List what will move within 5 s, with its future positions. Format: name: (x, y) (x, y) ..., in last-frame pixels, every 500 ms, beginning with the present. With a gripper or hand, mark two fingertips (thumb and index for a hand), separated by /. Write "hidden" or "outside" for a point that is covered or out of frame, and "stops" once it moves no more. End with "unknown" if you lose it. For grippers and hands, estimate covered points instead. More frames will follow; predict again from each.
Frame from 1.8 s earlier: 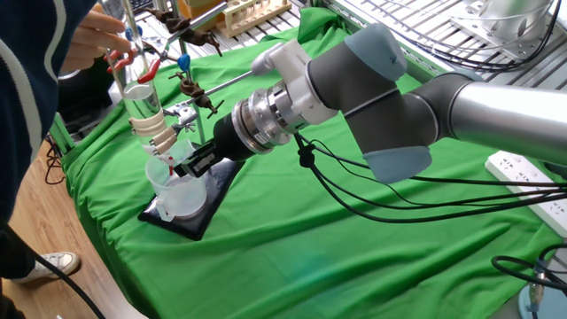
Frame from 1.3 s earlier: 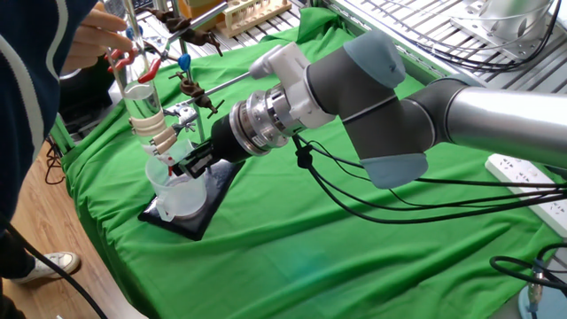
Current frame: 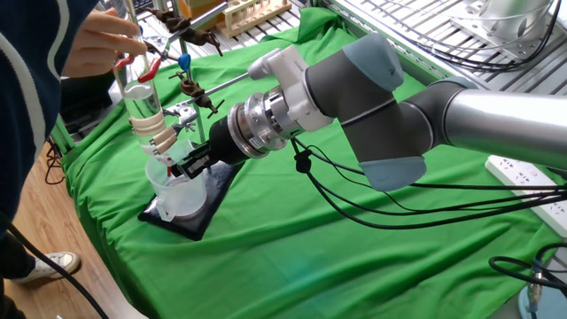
human hand: (115, 12)/(140, 31) (116, 12)/(140, 31) (116, 12)/(141, 32) (117, 12)/(142, 32) (117, 12)/(142, 32) (122, 11)/(144, 29) (125, 11)/(146, 21) (126, 12)/(146, 17) stops

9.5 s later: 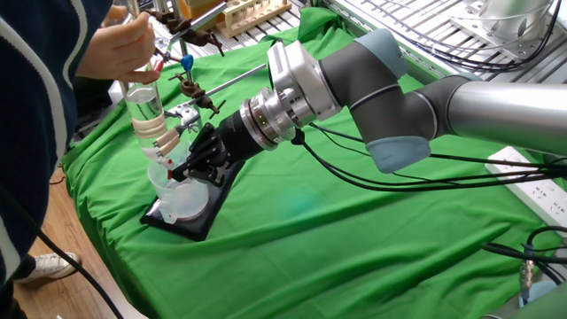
human hand: (127, 11)/(147, 15) (127, 11)/(147, 15) (127, 11)/(147, 15) (128, 10)/(149, 14) (127, 11)/(147, 15) (125, 12)/(145, 16) (124, 12)/(145, 16) (124, 12)/(144, 16) (78, 82)/(107, 104) outside outside
gripper: (170, 171)/(170, 170) (173, 166)/(174, 166) (167, 169)/(167, 169) (167, 169)/(167, 168) (167, 167)/(167, 167) (168, 166)/(168, 166) (173, 165)/(173, 164) (180, 163)/(181, 162) (191, 158)/(192, 158) (236, 153)/(236, 152) (298, 157)/(298, 157)

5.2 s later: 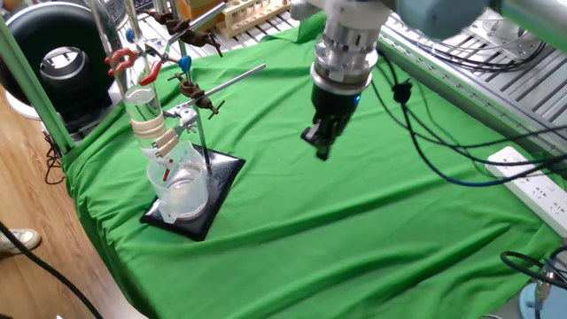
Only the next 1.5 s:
gripper: (319, 157)/(320, 157) (323, 140)/(323, 139) (310, 129)/(311, 129) (303, 123)/(304, 122)

